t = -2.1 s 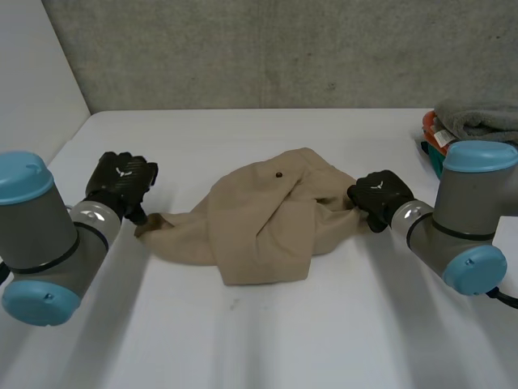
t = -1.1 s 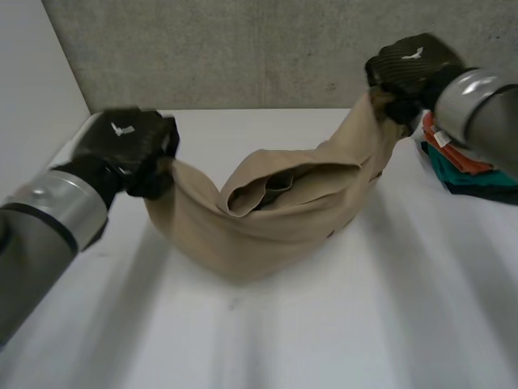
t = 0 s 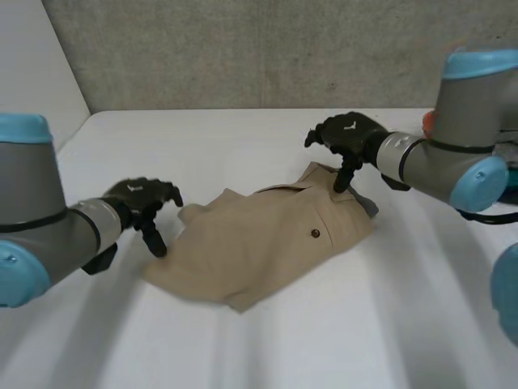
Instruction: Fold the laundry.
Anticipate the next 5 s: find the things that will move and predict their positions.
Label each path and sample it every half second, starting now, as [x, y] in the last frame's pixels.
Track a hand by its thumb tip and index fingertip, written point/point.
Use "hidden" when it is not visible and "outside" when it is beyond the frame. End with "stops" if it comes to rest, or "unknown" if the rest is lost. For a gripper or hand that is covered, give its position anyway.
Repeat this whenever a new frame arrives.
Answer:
tan shorts: [259, 238] [253, 202] [244, 78] [247, 199] [249, 195] [250, 150] [250, 105] [250, 84] [243, 162] [249, 196] [249, 196]
left black-gloved robot hand: [161, 253]/[180, 203] [177, 248]/[186, 220] outside [170, 255]/[183, 220] [145, 258]/[166, 199] outside outside outside [159, 189]/[166, 168] [137, 257]/[162, 203] [148, 256]/[172, 218]
right black-gloved robot hand: [339, 189]/[308, 144] [325, 200]/[306, 181] outside [351, 244]/[325, 207] [374, 255]/[349, 188] outside outside outside [330, 180]/[313, 154] [359, 256]/[332, 200] [347, 250]/[327, 218]

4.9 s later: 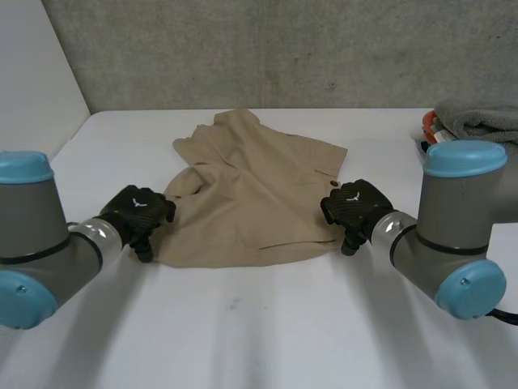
tan shorts: [249, 196] [249, 194] [246, 193] [243, 201] [253, 223] [259, 77] [247, 140] [253, 198] [258, 212] [263, 226] [267, 277]
left black-gloved robot hand: [146, 259]/[171, 219] [156, 244]/[176, 215] [151, 223]/[169, 193] [146, 238]/[162, 211] [144, 246]/[161, 224] outside [147, 144]/[154, 126] [134, 244]/[158, 177] [139, 271]/[164, 221] [145, 298]/[171, 265] [168, 307]/[204, 273]
right black-gloved robot hand: [347, 251]/[329, 220] [346, 244]/[322, 213] [332, 255]/[314, 222] [343, 258]/[323, 229] [360, 259]/[334, 232] outside [343, 130]/[326, 93] [369, 240]/[346, 182] [375, 255]/[350, 212] [382, 269]/[354, 243] [405, 312]/[369, 290]

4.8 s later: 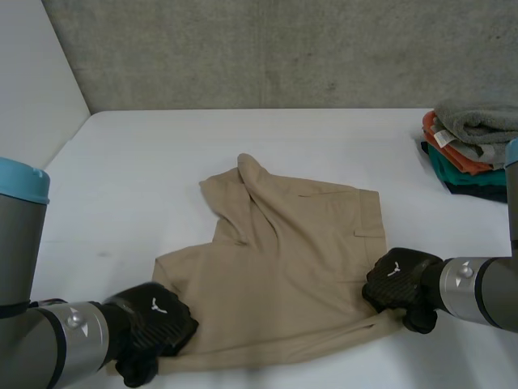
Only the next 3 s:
tan shorts: [269, 277] [264, 277] [264, 277] [257, 267] [257, 267] [254, 257] [251, 247]
left black-gloved robot hand: [143, 378]/[186, 340] [206, 200]/[231, 171] [202, 211]/[224, 194] [151, 214]/[168, 177] [175, 207]/[191, 185] [166, 279]/[191, 234] [157, 350]/[192, 283]
right black-gloved robot hand: [411, 323]/[372, 302] [397, 294]/[363, 271] [391, 295]/[359, 271] [387, 299]/[351, 272] [385, 295]/[351, 270] [369, 267]/[342, 241] [354, 240]/[333, 212]

